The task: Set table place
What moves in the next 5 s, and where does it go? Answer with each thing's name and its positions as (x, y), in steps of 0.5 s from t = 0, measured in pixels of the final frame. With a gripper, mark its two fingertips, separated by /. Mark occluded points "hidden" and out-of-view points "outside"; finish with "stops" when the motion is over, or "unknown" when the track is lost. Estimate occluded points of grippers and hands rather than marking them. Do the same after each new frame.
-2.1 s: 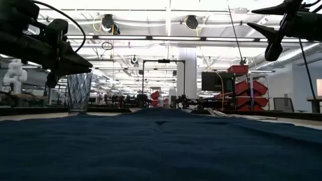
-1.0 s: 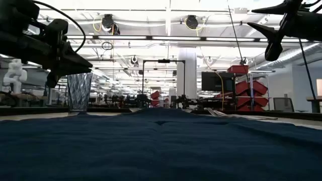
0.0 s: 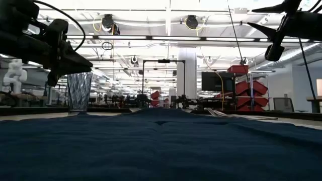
left gripper: (93, 65)/(91, 70) outside outside (111, 39)/(108, 41) (94, 86)/(91, 87) (87, 105)/(84, 106) (87, 110)/(83, 111) (87, 113)/(82, 114) (86, 114)/(82, 114) (88, 109)/(85, 109) (92, 100)/(89, 100)
right gripper: (252, 11)/(248, 23) outside outside (234, 13)/(236, 19) (242, 51)/(247, 57) (241, 60)/(245, 66) (240, 60)/(244, 67) (240, 60)/(245, 67) (241, 61)/(245, 68) (241, 66)/(246, 73) (238, 86)/(242, 91)

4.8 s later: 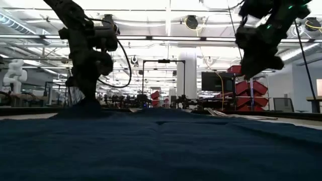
dark blue cloth napkin: (160, 142) (160, 142) (160, 142) (160, 142) (161, 141) (160, 138) (160, 134) (160, 127) (160, 120) (160, 113) (160, 112)
left gripper: (92, 101)/(89, 101) (92, 100)/(89, 100) (92, 100)/(89, 100) (92, 100)/(89, 100) (91, 100)/(88, 100) (92, 81)/(89, 81) (87, 71)/(83, 71) (70, 52)/(66, 52) (54, 34)/(49, 34) (38, 15)/(33, 15) (21, 10)/(16, 10)
right gripper: (242, 73)/(246, 79) (233, 104)/(236, 109) (228, 116)/(233, 117) (231, 117)/(234, 117) (234, 111)/(237, 111) (238, 89)/(242, 90) (243, 77)/(247, 77) (261, 55)/(265, 55) (279, 32)/(283, 33) (297, 10)/(302, 10) (308, 15)/(313, 15)

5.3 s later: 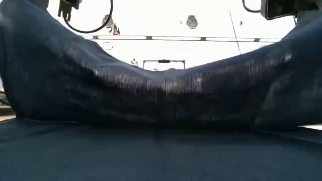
dark blue cloth napkin: (160, 112) (159, 121) (158, 123) (157, 133) (157, 140) (158, 144) (159, 148) stops
left gripper: (11, 8)/(6, 8) (1, 18)/(0, 20) outside outside outside outside outside outside outside (67, 87)/(61, 92) (27, 119)/(20, 119)
right gripper: (315, 18)/(319, 18) (317, 50)/(321, 51) (319, 66)/(321, 68) outside outside outside outside outside outside (264, 84)/(271, 90) (227, 88)/(229, 91)

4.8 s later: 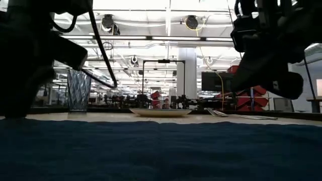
dark blue cloth napkin: (160, 150) (161, 147) (164, 140) (165, 134) (165, 134) (165, 134) (165, 134) (165, 134) (165, 134) (165, 134) (159, 128)
left gripper: (19, 119)/(12, 119) (38, 118)/(32, 118) (58, 116)/(54, 116) (74, 105)/(72, 105) (77, 91)/(73, 92) (63, 96)/(54, 97) (49, 104)/(37, 105) (43, 116)/(31, 117) (41, 117)/(29, 118) (36, 117)/(31, 118) (61, 91)/(57, 93)
right gripper: (231, 88)/(233, 91) (222, 88)/(224, 92) (212, 90)/(214, 93) (205, 93)/(208, 96) (204, 94)/(207, 97) (203, 94)/(206, 97) (203, 94)/(207, 97) (205, 95)/(208, 98) (205, 95)/(208, 98) (205, 95)/(208, 98) (204, 89)/(207, 93)

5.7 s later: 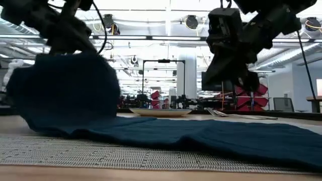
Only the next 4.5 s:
dark blue cloth napkin: (150, 119) (153, 111) (194, 119) (198, 123) (202, 128) (202, 129) (203, 129) (207, 127) stops
left gripper: (96, 55)/(92, 58) (150, 33)/(147, 36) (237, 52)/(233, 55) (213, 57)/(206, 65) (189, 62)/(179, 74) (146, 81)/(141, 87) (117, 101)/(114, 102) (111, 106)/(108, 106) (110, 106)/(107, 107) (112, 95)/(108, 97)
right gripper: (203, 82)/(205, 85) (219, 56)/(221, 59) (237, 53)/(241, 56) (247, 41)/(249, 50) (258, 30)/(257, 44) (237, 55)/(241, 69) (260, 96)/(268, 104) outside (275, 33)/(280, 59) (227, 45)/(234, 67)

